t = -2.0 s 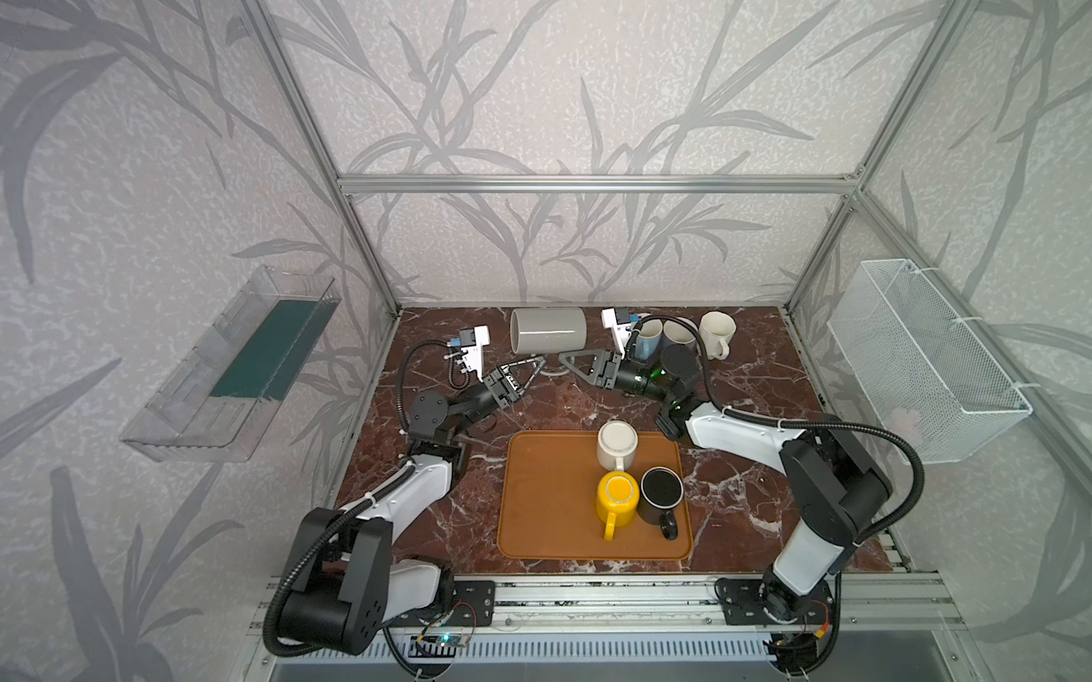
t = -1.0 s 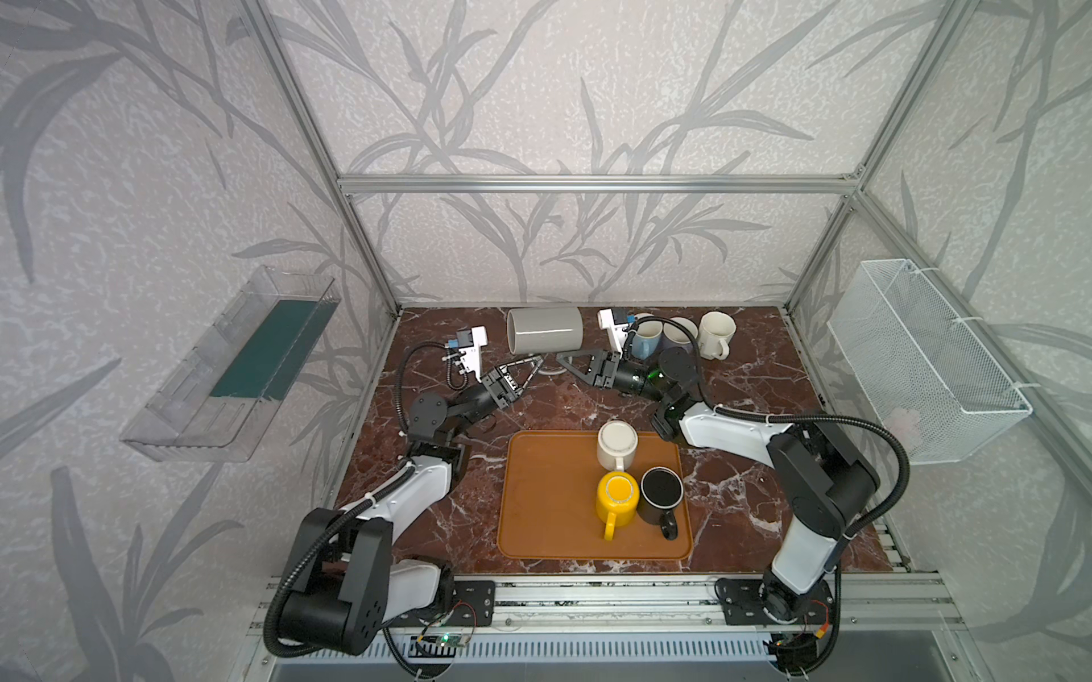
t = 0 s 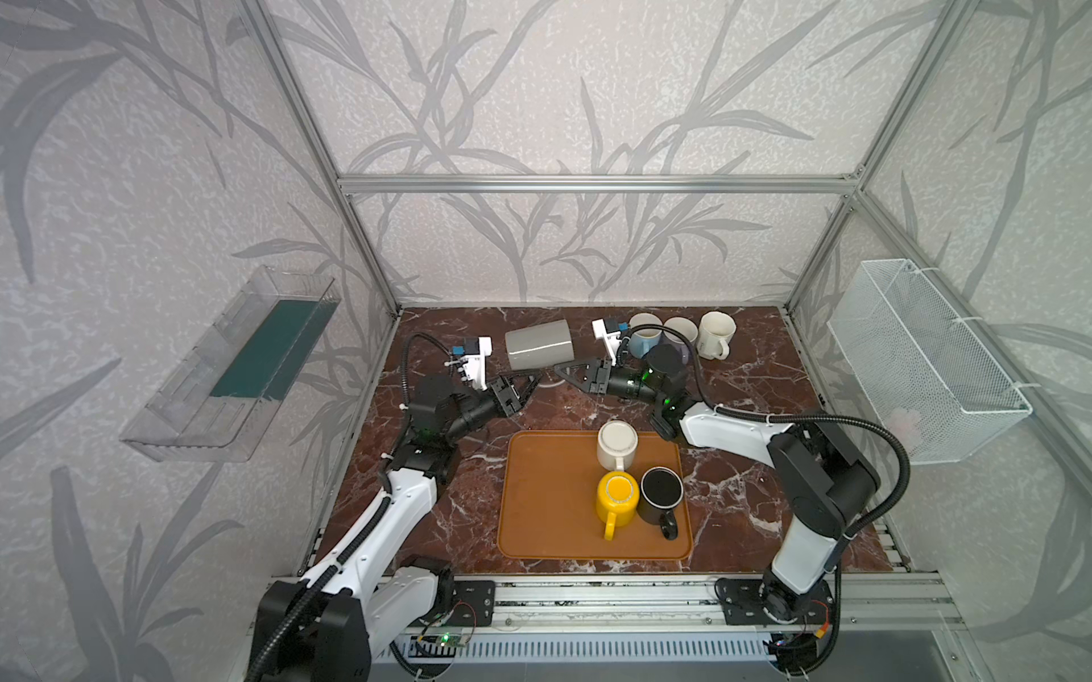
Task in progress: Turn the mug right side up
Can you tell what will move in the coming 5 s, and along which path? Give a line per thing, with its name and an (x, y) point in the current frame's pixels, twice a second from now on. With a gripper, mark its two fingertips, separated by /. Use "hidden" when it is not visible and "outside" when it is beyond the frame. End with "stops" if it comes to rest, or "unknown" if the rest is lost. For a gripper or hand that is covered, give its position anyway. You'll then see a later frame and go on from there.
grey mug: (539, 346) (552, 350) (565, 355) (589, 344) (601, 329) (605, 330) (598, 328) (597, 330) (603, 332) stops
robot's left gripper: (532, 375)/(540, 373) (530, 384)/(541, 381) (529, 395)/(542, 393) (534, 399)/(551, 399) (533, 405)/(550, 406) (548, 408)/(564, 410) (545, 410)/(562, 412) (540, 415)/(556, 417) stops
robot's right gripper: (554, 367)/(555, 368) (560, 370)/(561, 371) (577, 374)/(580, 374) (597, 365)/(602, 364) (609, 344)/(615, 343) (608, 339)/(614, 338) (598, 330)/(604, 329) (603, 341)/(608, 341) (606, 340)/(612, 340) stops

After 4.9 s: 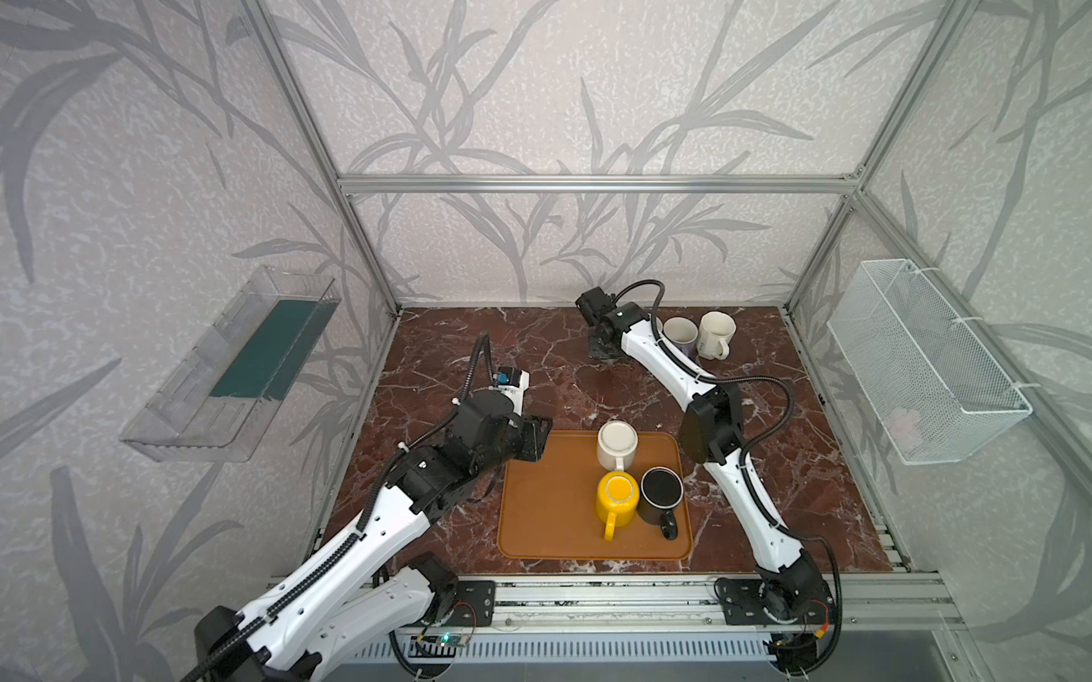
robot's left gripper: (536, 421)/(552, 422) (536, 421)/(552, 423) (534, 421)/(551, 423) (541, 428)/(557, 429) (552, 447)/(568, 449) (565, 474)/(581, 477) (583, 509)/(598, 515) (604, 517)/(620, 524) (605, 515)/(620, 522) (598, 511)/(609, 516) (585, 508)/(592, 511)
robot's right gripper: (608, 348)/(613, 348) (606, 345)/(615, 345) (601, 338)/(619, 337) (609, 347)/(632, 344) (635, 365)/(658, 361) (641, 360)/(663, 357) stops

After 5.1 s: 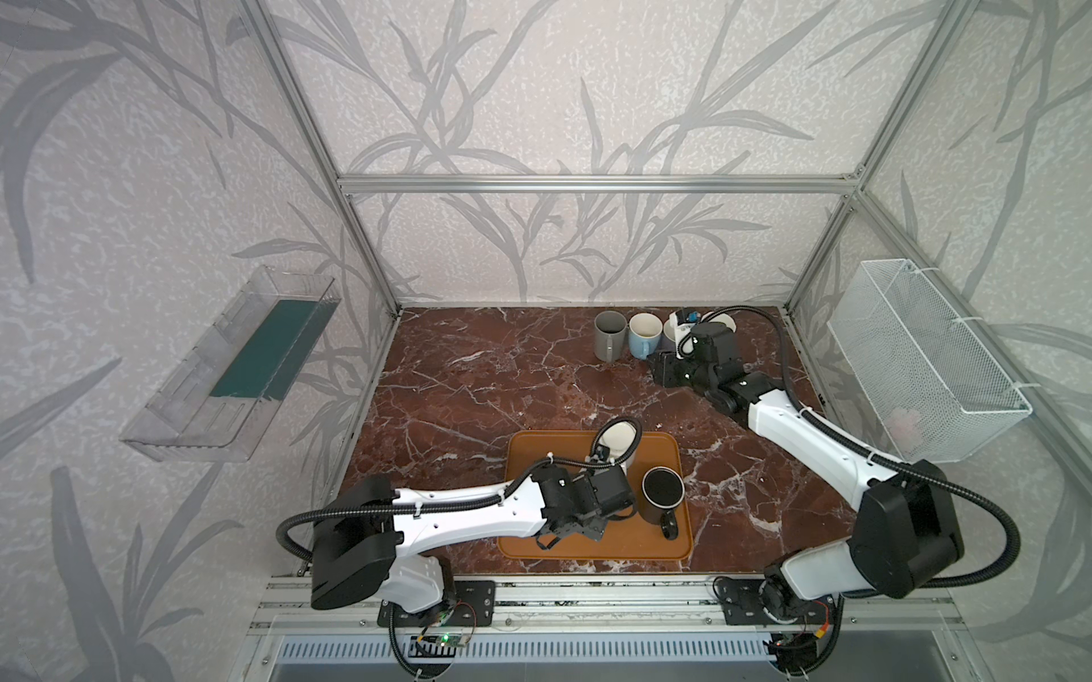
yellow mug: hidden hidden hidden hidden hidden (532, 448) (532, 398) (530, 364) (527, 343) (526, 335) (526, 333)
robot's left gripper: (582, 507)/(589, 510) (536, 503)/(544, 505) (527, 502)/(537, 504) (526, 502)/(537, 503) (527, 499)/(534, 501) (521, 468)/(528, 468) (527, 424)/(532, 423) (526, 380)/(529, 379) (522, 367)/(524, 365) stops
robot's right gripper: (647, 359)/(670, 357) (647, 359)/(669, 357) (646, 359)/(668, 358) (646, 359)/(668, 358) (645, 359)/(667, 358) (632, 360)/(652, 358) (607, 362)/(622, 361) (584, 361)/(595, 360) (557, 371)/(565, 370) (545, 369)/(549, 368) (540, 356)/(541, 356)

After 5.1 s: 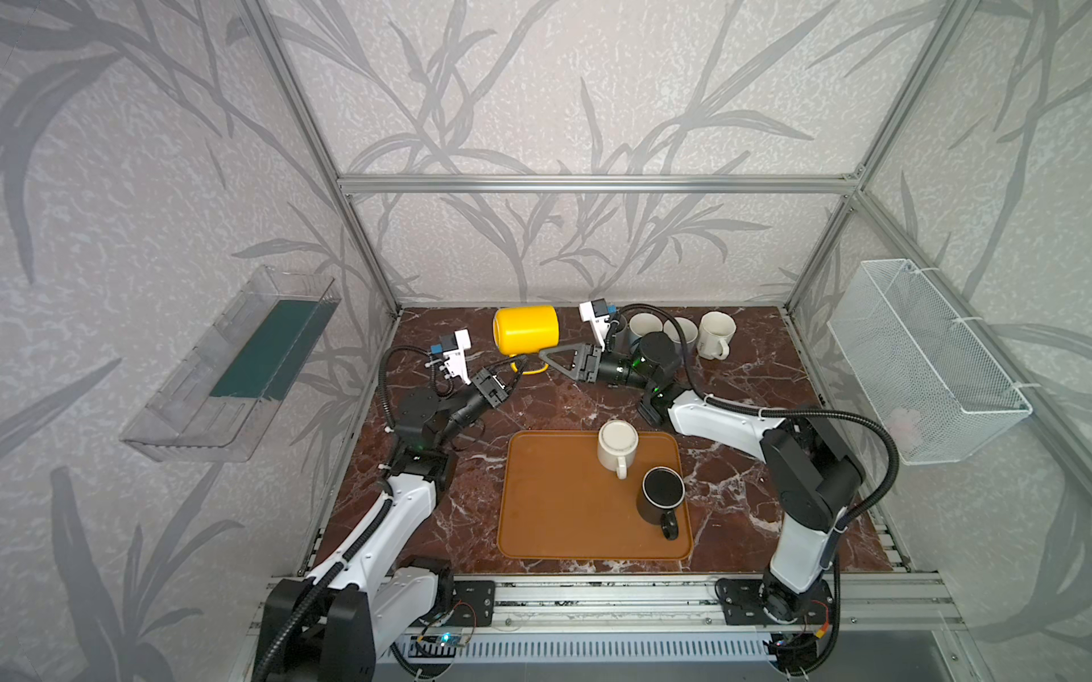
yellow mug: (526, 332) (524, 331) (522, 332) (521, 337) (526, 342) (536, 347) (549, 345) (559, 336) (562, 337) (565, 333) (569, 330)
robot's left gripper: (526, 359)/(527, 358) (526, 359)/(527, 358) (525, 360)/(526, 359) (521, 368)/(527, 366) (510, 374)/(524, 368) (516, 384)/(535, 377) (514, 390)/(540, 386) (508, 394)/(537, 393) (502, 396)/(531, 396) (495, 396)/(526, 397) (497, 407)/(527, 409)
robot's right gripper: (538, 354)/(539, 354) (532, 354)/(532, 355) (531, 355)/(531, 356) (530, 361)/(531, 361) (535, 365)/(537, 365) (546, 370)/(549, 370) (556, 369)/(561, 368) (567, 352)/(573, 351) (567, 357)/(574, 355) (566, 346)/(573, 345) (566, 344)/(573, 343)

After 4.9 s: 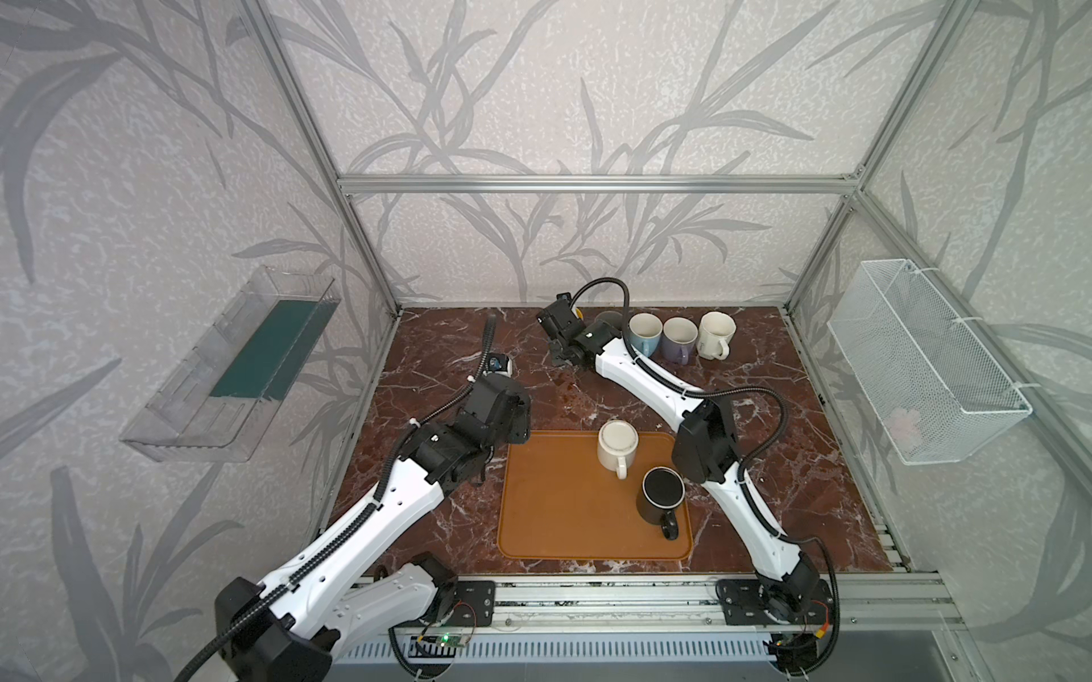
robot's left gripper: (497, 406)/(526, 408) (495, 412)/(525, 413) (495, 414)/(525, 415) (497, 414)/(527, 416) (498, 415)/(528, 416) (500, 416)/(529, 417) (500, 417)/(529, 418) (503, 417)/(532, 419) (506, 418)/(535, 420) (521, 418)/(548, 420) (550, 429)/(575, 429)
robot's right gripper: (566, 344)/(573, 343) (574, 349)/(580, 348) (577, 351)/(583, 351) (575, 351)/(582, 351) (575, 349)/(581, 349) (572, 345)/(580, 346) (570, 344)/(580, 345) (571, 346)/(581, 347) (572, 332)/(587, 332) (596, 349)/(613, 347) (632, 353)/(650, 353)

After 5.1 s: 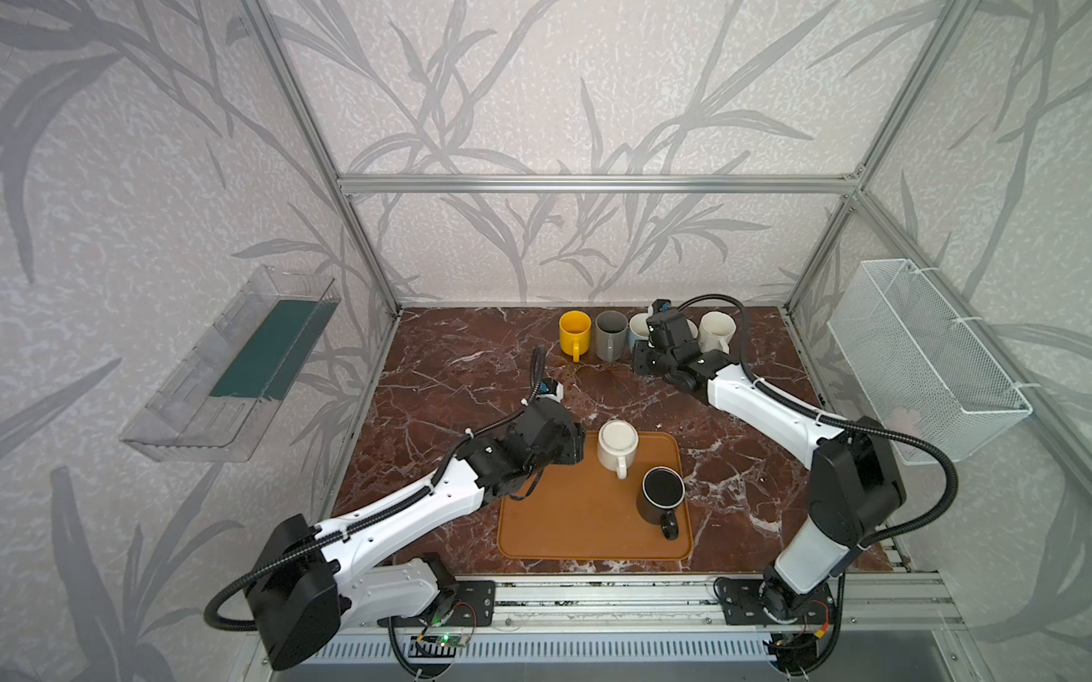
robot's left gripper: (559, 433)/(584, 433) (590, 450)/(616, 450) (610, 457)/(633, 459) (613, 461)/(633, 464) (603, 461)/(619, 465) (602, 462)/(613, 465) (600, 461)/(607, 463) (583, 462)/(589, 463) (551, 464)/(557, 464) (544, 463)/(550, 463) (540, 465)/(549, 465)

